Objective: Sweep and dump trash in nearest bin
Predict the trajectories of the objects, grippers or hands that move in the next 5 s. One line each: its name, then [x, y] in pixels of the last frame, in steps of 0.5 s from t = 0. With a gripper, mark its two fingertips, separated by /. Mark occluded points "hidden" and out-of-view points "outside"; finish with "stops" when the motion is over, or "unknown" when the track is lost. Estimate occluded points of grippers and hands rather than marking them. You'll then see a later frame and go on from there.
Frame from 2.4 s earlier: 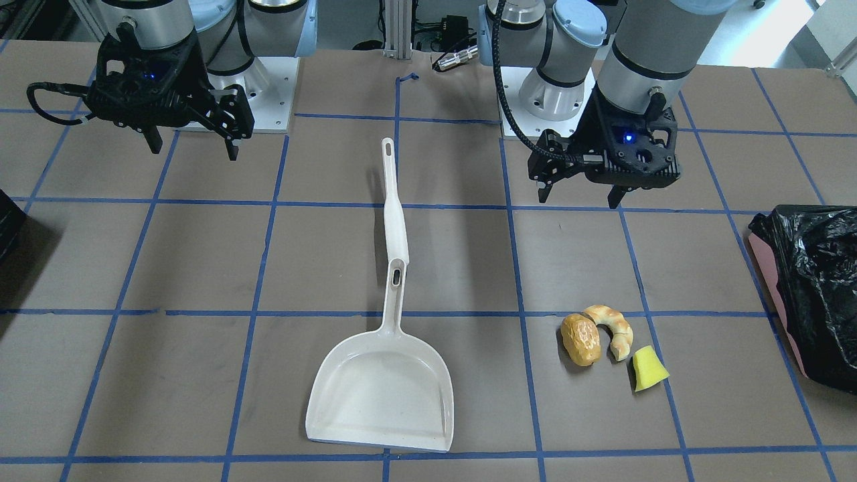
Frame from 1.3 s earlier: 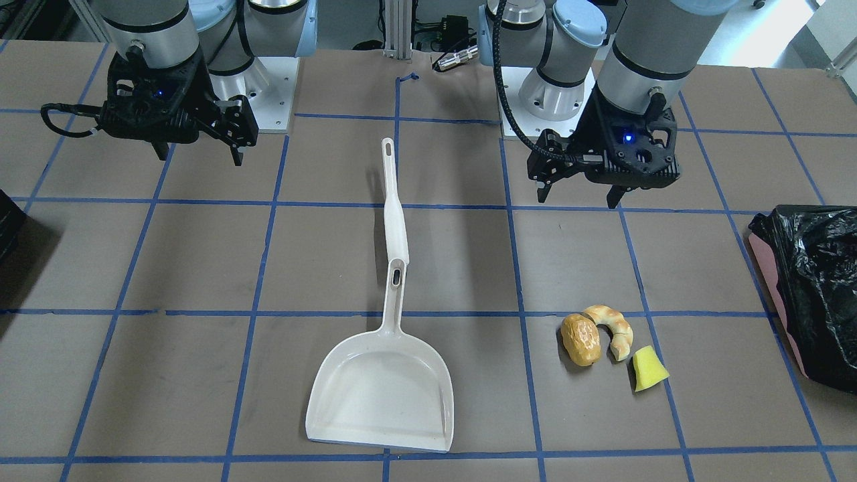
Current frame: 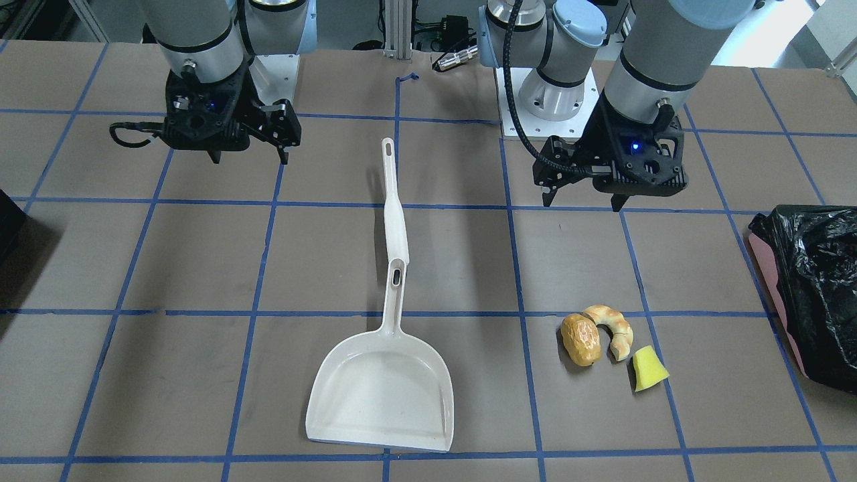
white dustpan: [382, 380] [382, 380] [382, 380] [382, 380] [382, 380] [382, 380] [382, 380] [378, 382] [366, 388] [370, 392] [501, 380]
white brush with black bristles: [394, 214] [394, 214] [394, 214] [394, 214] [394, 214] [394, 214] hidden hidden hidden [395, 215] [408, 224]
robot's left gripper: [609, 210]/[547, 205] [620, 269]/[555, 265] [567, 322]/[503, 316] [475, 345]/[416, 334] [429, 343]/[376, 326] [421, 317]/[373, 298] [411, 301]/[371, 284] [410, 298]/[374, 282] [400, 292]/[384, 285] [426, 311]/[408, 301] [585, 337]/[565, 323]
robot's right gripper: [283, 162]/[221, 160] [348, 171]/[293, 169] [388, 164]/[337, 163] [412, 167]/[368, 168] [405, 175]/[367, 176] [403, 176]/[369, 177] [399, 175]/[375, 176] [397, 175]/[379, 175] [397, 175]/[381, 175] stops

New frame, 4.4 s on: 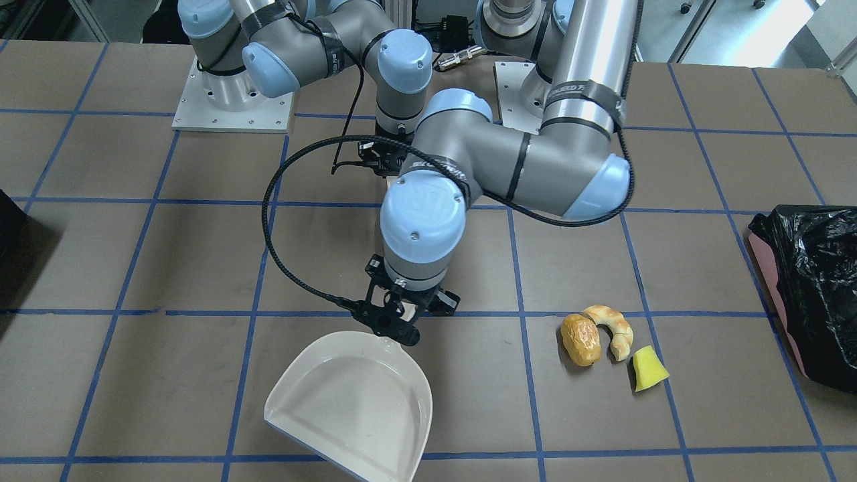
white dustpan: [356, 394] [488, 381] [619, 369] [724, 358] [733, 352] [733, 350] [728, 352] [722, 353] stops
white brush with black bristles: [394, 214] [407, 223] [420, 232] [438, 247] [474, 289] [504, 310] [530, 314] [555, 318] [580, 319] [604, 319] [628, 318]
golden brown bread roll: [580, 340] [580, 340] [580, 340] [580, 340] [580, 340] [581, 340] [582, 339] [584, 339] [604, 343] [630, 349] [655, 354]
curved croissant: [612, 329] [612, 329] [612, 329] [612, 329] [612, 329] [612, 329] [612, 329] [612, 329] [626, 329] [644, 328] [663, 328]
yellow sponge piece: [649, 368] [649, 368] [649, 368] [649, 368] [649, 368] [649, 368] [649, 368] [649, 368] [656, 371] [665, 374] [683, 377]
robot's left gripper: [418, 306]/[401, 297] [565, 338]/[546, 325] [739, 318]/[720, 300] [832, 309]/[817, 290] [845, 327]/[835, 308] [836, 337]/[827, 318] [823, 344]/[816, 325] [819, 351]/[812, 332] stops
robot's right gripper: [397, 177]/[385, 177] [398, 177]/[386, 177] [409, 171]/[396, 171] [436, 195]/[422, 195] [470, 232]/[455, 232] [513, 255]/[498, 255] [548, 269]/[534, 268] [559, 262]/[546, 261] [572, 257]/[559, 257] [598, 263]/[584, 263] [631, 261]/[617, 262]

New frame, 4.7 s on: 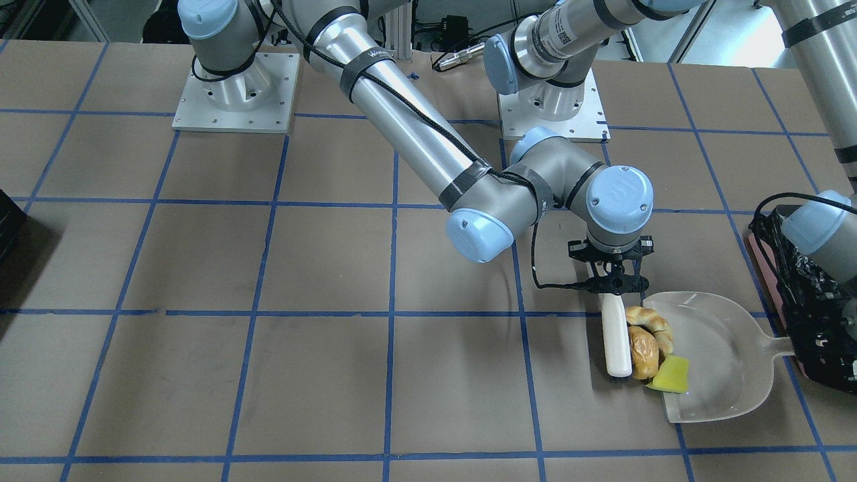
white dustpan: [720, 353] [720, 353] [720, 353] [718, 353] [714, 353] [712, 348] [712, 337] [760, 308] [813, 277] [846, 257] hidden
white brush with black bristles: [615, 319] [640, 317] [665, 315] [677, 311] [676, 304] [629, 303] [545, 307] [487, 283] [433, 256] [399, 234] [399, 224]
golden brown bread roll: [641, 352] [667, 356] [692, 360] [702, 361] [697, 361] [694, 354] [691, 342] [748, 314] [813, 284] [853, 265] hidden
curved croissant: [652, 328] [673, 328] [694, 327] [703, 327] [699, 328] [695, 321] [690, 307] [740, 280] [797, 251] [833, 233] hidden
yellow sponge piece: [669, 375] [694, 378] [719, 381] [729, 382] [724, 381] [723, 375] [724, 365] hidden hidden hidden hidden
robot's left gripper: [816, 354]/[810, 335] [817, 354]/[810, 336] [816, 354]/[810, 336] [814, 355]/[808, 336] [808, 354]/[802, 335] [820, 351]/[813, 332] [816, 337]/[809, 318] [828, 303]/[819, 284] outside outside outside
robot's right gripper: [613, 262]/[599, 263] [646, 260]/[631, 262] [664, 262]/[650, 264] [679, 251]/[664, 253] [681, 238]/[665, 240] [638, 229]/[620, 230] [558, 227]/[540, 227] [464, 244]/[449, 241] [407, 215]/[393, 213] [414, 177]/[400, 176] [404, 177]/[392, 176]

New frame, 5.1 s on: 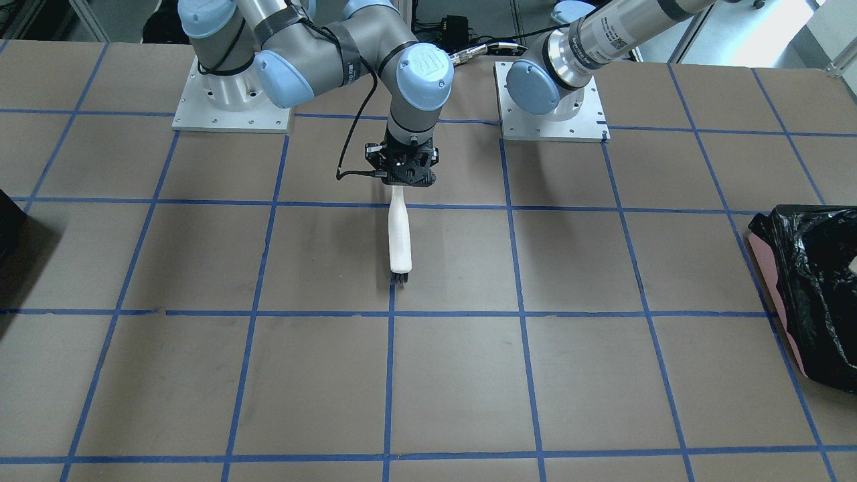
white dustpan: hidden hidden hidden hidden hidden hidden [808, 331] [703, 354] [598, 377] [506, 383] [436, 363]
curved croissant: hidden hidden hidden [844, 280] [843, 286] [843, 293] stops
robot's left gripper: outside outside outside outside outside outside outside outside [706, 302]/[679, 293] [524, 277]/[503, 271] [462, 262]/[443, 256]
robot's right gripper: [401, 178]/[389, 177] [399, 178]/[387, 177] [399, 177]/[387, 177] [397, 177]/[385, 176] [410, 176]/[372, 173] [424, 174]/[379, 171] [421, 157]/[368, 156] [351, 135]/[284, 138] [279, 130]/[202, 136] [251, 172]/[175, 176] [240, 185]/[163, 187]

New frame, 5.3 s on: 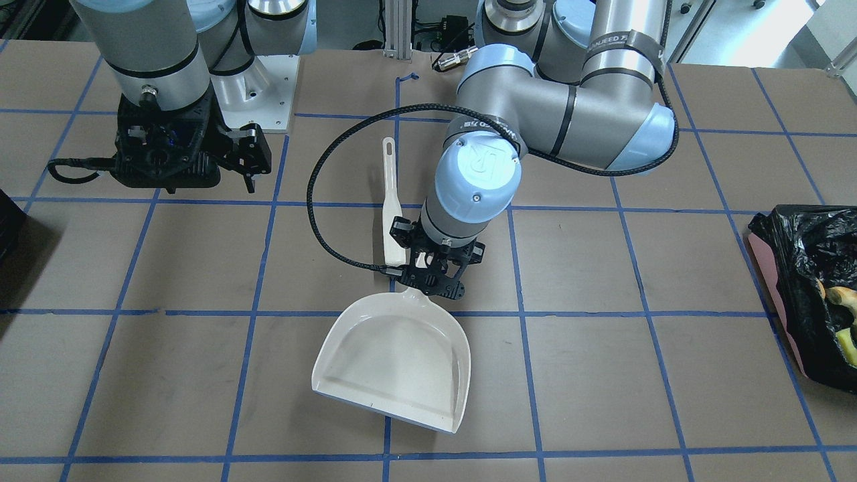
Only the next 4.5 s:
white dustpan: [396, 352] [382, 354] stops
robot's left gripper: [438, 259]/[419, 253] [412, 261]/[394, 257] [401, 266]/[383, 263] [401, 267]/[383, 263] [401, 268]/[384, 265] [401, 268]/[383, 265] [420, 267]/[370, 260] [462, 280]/[409, 276] [553, 267]/[494, 264] [623, 231]/[559, 228]
robot's right gripper: [248, 188]/[174, 188] [282, 190]/[211, 191] [296, 184]/[226, 188] stops

